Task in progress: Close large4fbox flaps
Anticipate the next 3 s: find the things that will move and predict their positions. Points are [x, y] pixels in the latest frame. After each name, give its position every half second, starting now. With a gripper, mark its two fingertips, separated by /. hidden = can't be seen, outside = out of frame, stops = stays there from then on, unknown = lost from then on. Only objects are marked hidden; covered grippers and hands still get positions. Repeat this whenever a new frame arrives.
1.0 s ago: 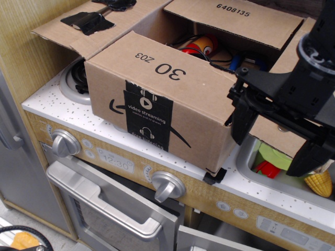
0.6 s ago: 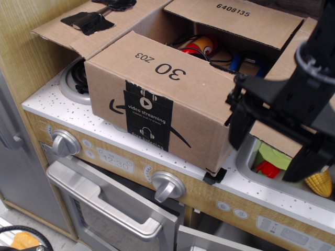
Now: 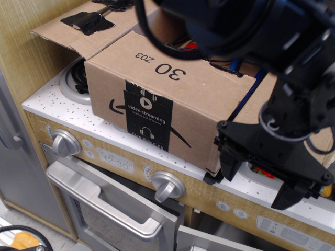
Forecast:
large cardboard box with flaps: [188, 75] [188, 75] [188, 75] [187, 74] [185, 73] [185, 71] [184, 68]
black robot gripper: [229, 180]/[276, 208] [254, 183]/[302, 212] [269, 179]/[313, 205] [262, 149]/[307, 177] [256, 118]/[301, 148] [225, 92]/[267, 117] [191, 83]/[230, 102]

